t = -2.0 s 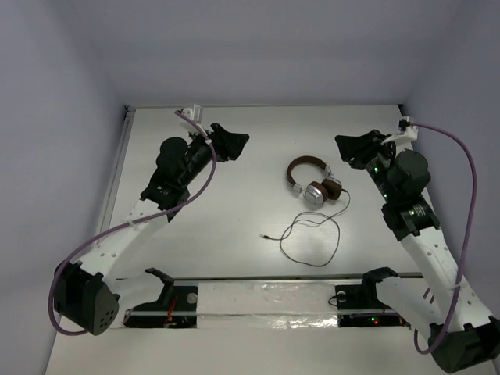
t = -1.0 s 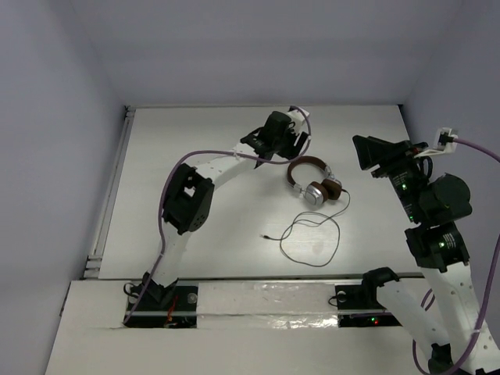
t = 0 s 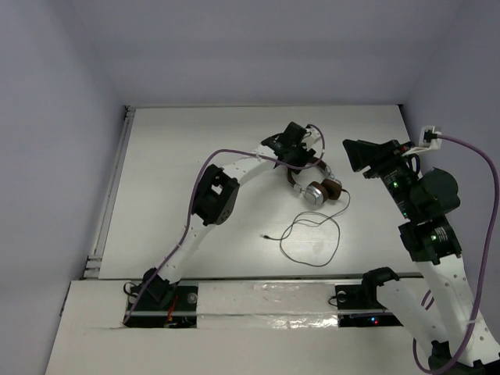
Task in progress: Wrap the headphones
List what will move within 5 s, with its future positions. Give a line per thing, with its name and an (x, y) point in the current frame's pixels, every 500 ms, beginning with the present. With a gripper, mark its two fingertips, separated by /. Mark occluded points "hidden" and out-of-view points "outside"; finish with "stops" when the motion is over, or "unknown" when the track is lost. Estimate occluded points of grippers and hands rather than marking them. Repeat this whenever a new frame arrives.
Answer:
brown and silver headphones: (315, 181) (316, 182) (289, 121) (263, 78) (255, 70) (245, 66) (220, 46) (212, 67) (220, 90) (234, 110) (245, 150)
thin black headphone cable: (311, 230) (310, 231) (308, 203) (295, 172) (294, 164) (292, 159) (276, 145) (268, 151) (254, 160) (245, 170) (261, 184)
robot's left gripper: (291, 163)/(300, 171) (298, 165)/(299, 167) (275, 130)/(277, 131) (228, 59)/(231, 59) (220, 57)/(223, 57) (211, 56)/(214, 56) (191, 41)/(193, 40) (185, 66)/(186, 64) (193, 117)/(195, 116) (205, 121)/(207, 120) (213, 151)/(215, 150)
robot's right gripper: (345, 140)/(355, 140) (345, 140)/(353, 140) (339, 139)/(339, 139) (314, 138)/(327, 137) (282, 168)/(291, 159) (273, 172)/(282, 167) (272, 175)/(279, 171) (266, 173)/(266, 173) (274, 172)/(274, 172) (242, 183)/(242, 183) (260, 156)/(260, 156)

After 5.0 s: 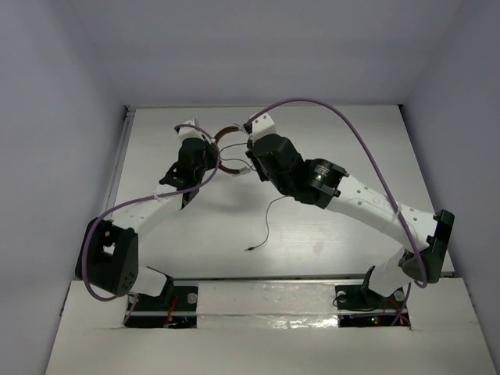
brown and silver headphones: (245, 150) (242, 131) (240, 120) (251, 138) (250, 146) (249, 151) (258, 168) (268, 177) (271, 176) (269, 164) (271, 152)
thin black headphone cable: (261, 184) (270, 180) (266, 178) (269, 186) (270, 185) (275, 186) (279, 178) (282, 171) (284, 169) (278, 165) (277, 161)
robot's left gripper: (213, 151)/(215, 150) (209, 129)/(211, 129) (211, 120)/(213, 119) (226, 143)/(227, 142) (221, 147)/(224, 146) (218, 150)/(221, 149) (228, 164)/(231, 164) (237, 170)/(240, 170) (244, 162)/(246, 163) (235, 153)/(237, 153) (240, 137)/(242, 138)
robot's right gripper: (260, 156)/(260, 156) (274, 177)/(274, 177) (266, 188)/(266, 188) (253, 179)/(253, 179) (256, 168)/(256, 168) (276, 154)/(276, 154) (290, 133)/(290, 133) (302, 119)/(304, 119) (292, 127)/(292, 127) (292, 130)/(292, 130) (272, 150)/(276, 148)

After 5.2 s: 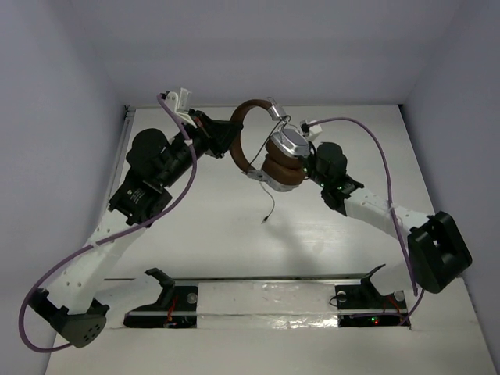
brown and silver headphones: (272, 148) (273, 141) (263, 120) (253, 101) (242, 94) (231, 95) (234, 117) (248, 145) (259, 173) (261, 184) (262, 185)
thin black headphone cable: (277, 160) (270, 158) (268, 143) (266, 129) (258, 128) (245, 138) (239, 152) (251, 164) (262, 177) (265, 180) (266, 179)
robot's left gripper: (239, 123)/(242, 123) (240, 118)/(242, 119) (229, 95)/(232, 95) (216, 86)/(218, 85) (209, 87)/(211, 86) (195, 102)/(198, 100) (195, 123)/(197, 121) (225, 151)/(227, 150) (228, 168)/(231, 168) (228, 175)/(231, 175) (229, 173)/(232, 173)
robot's right gripper: (265, 155)/(272, 152) (255, 165)/(261, 161) (253, 175)/(258, 173) (255, 180)/(259, 178) (255, 189)/(255, 189) (239, 220)/(239, 220) (230, 237)/(230, 237) (234, 205)/(234, 205) (266, 169)/(266, 169) (287, 144)/(287, 144) (292, 150)/(292, 150)

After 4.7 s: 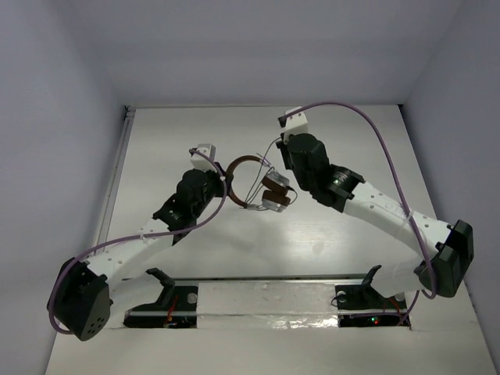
brown and silver headphones: (261, 185) (262, 185) (262, 178) (262, 167) (254, 156) (249, 146) (245, 136) (246, 135) (255, 144) (258, 148) (259, 151)
thin black headphone cable: (266, 180) (267, 179) (268, 173) (267, 165) (260, 160) (256, 155) (252, 148) (251, 147) (258, 151) stops
robot's left gripper: (229, 174)/(232, 174) (231, 170)/(233, 170) (231, 161)/(233, 161) (236, 155)/(238, 155) (230, 147)/(231, 147) (224, 136)/(225, 135) (221, 138)/(222, 137) (221, 140)/(222, 139) (226, 148)/(228, 147) (228, 156)/(230, 155) (228, 160)/(230, 159)
robot's right gripper: (289, 143)/(289, 143) (290, 157)/(290, 157) (291, 161)/(291, 161) (280, 166)/(280, 166) (269, 175)/(269, 175) (260, 184)/(260, 184) (250, 191)/(250, 191) (245, 195)/(245, 195) (242, 188)/(242, 188) (241, 174)/(241, 174) (243, 168)/(243, 168)

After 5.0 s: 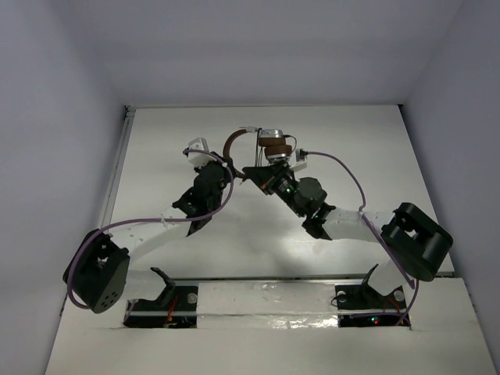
brown and silver headphones: (259, 151) (260, 153) (260, 151) (259, 150) (261, 152) (270, 153) (270, 153) (274, 159) stops
thin black headphone cable: (262, 152) (264, 153) (264, 151) (263, 150) (265, 153) (275, 156) (275, 157) (279, 161) stops
robot's left gripper: (228, 159)/(230, 158) (227, 160)/(230, 159) (227, 158)/(230, 157) (227, 158)/(229, 158) (228, 158)/(231, 157) (241, 153)/(244, 152) (235, 152)/(238, 151) (244, 158)/(247, 157) (247, 156)/(250, 156) (231, 167)/(248, 163) (205, 154)/(227, 148)
robot's right gripper: (243, 168)/(243, 168) (246, 164)/(246, 164) (249, 159)/(249, 159) (248, 155)/(248, 155) (245, 160)/(246, 161) (249, 163)/(252, 166) (262, 163)/(267, 166) (287, 162)/(291, 164) (292, 170)/(297, 171) (317, 166)/(317, 166) (342, 163)/(351, 164)

